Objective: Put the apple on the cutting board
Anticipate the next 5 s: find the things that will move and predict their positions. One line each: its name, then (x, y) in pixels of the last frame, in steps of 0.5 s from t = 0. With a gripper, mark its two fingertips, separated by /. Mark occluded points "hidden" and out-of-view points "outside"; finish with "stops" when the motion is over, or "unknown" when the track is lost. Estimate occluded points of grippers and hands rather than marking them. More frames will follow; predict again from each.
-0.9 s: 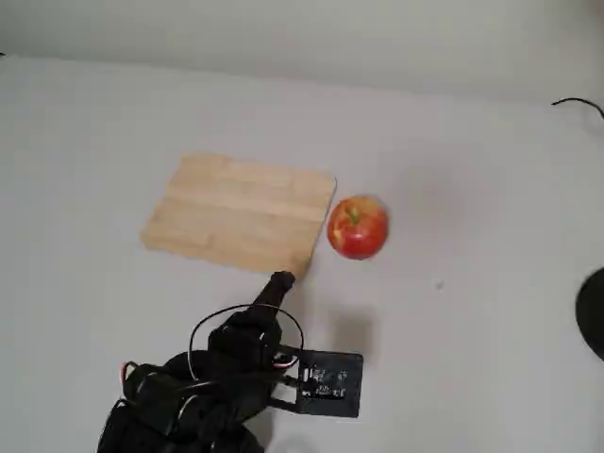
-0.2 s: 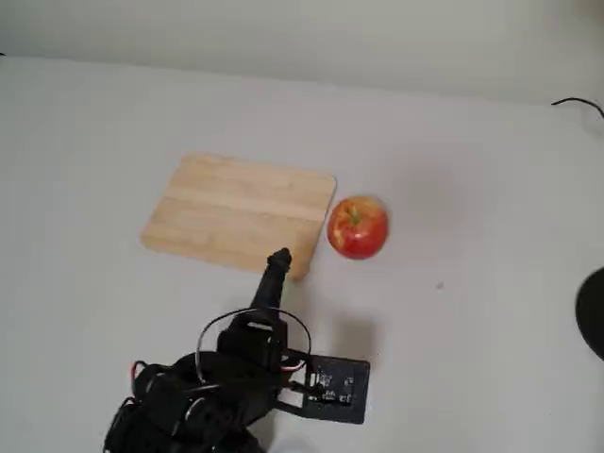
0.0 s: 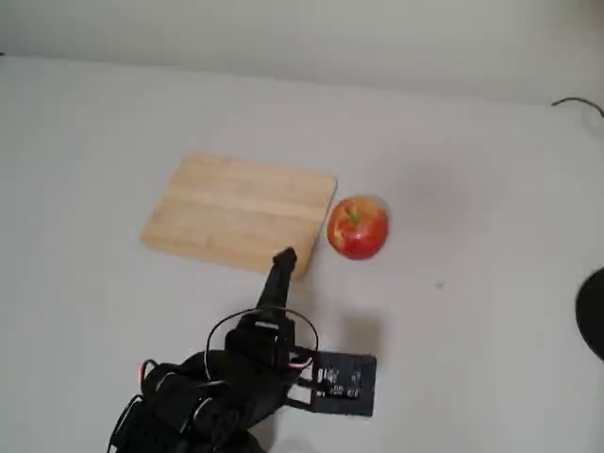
red apple: (358, 227) (358, 227) (358, 227) (358, 227) (346, 229) (271, 186) (227, 177) (225, 193) stops
black robot gripper: (288, 250)/(265, 362) (275, 215)/(262, 326) (326, 181)/(316, 271) (359, 191)/(343, 257) (352, 201)/(337, 257) (268, 161)/(265, 215) (222, 154)/(227, 206) (220, 169)/(227, 220) (218, 160)/(227, 219) (207, 139)/(219, 198) (230, 181)/(214, 250)

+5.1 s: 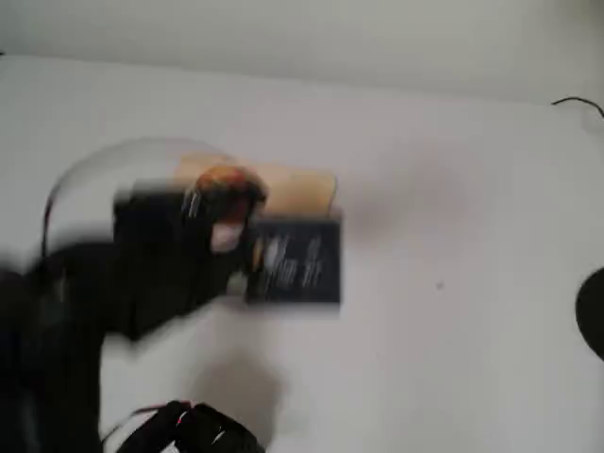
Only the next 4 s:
black robot gripper: (236, 193)/(213, 264) (265, 344)/(257, 360) (265, 347)/(258, 362) stops

